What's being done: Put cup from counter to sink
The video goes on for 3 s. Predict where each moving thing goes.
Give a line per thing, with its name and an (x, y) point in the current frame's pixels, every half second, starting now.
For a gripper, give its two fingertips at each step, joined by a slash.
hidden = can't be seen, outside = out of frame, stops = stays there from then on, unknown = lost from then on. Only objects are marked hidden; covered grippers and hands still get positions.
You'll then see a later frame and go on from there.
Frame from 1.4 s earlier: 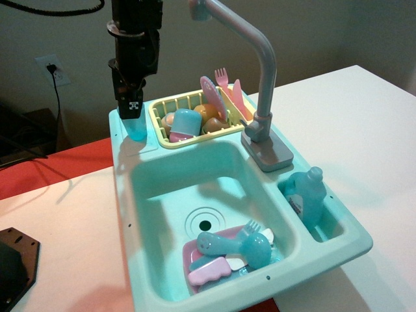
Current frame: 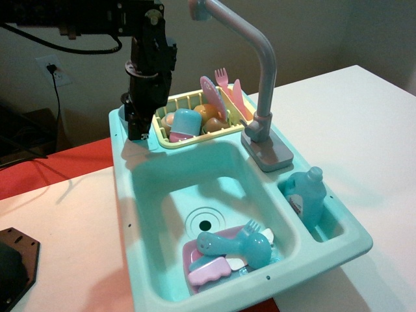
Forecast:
translucent blue cup: (134, 122) (134, 96) (147, 90) (169, 130) (179, 166) (197, 193) (203, 192)
black robot gripper: (137, 140)/(135, 121) (138, 110)/(135, 92) (152, 102)/(149, 85) (178, 153)/(170, 132) (191, 197)/(180, 174) (210, 222)/(198, 198) (219, 222)/(205, 198)

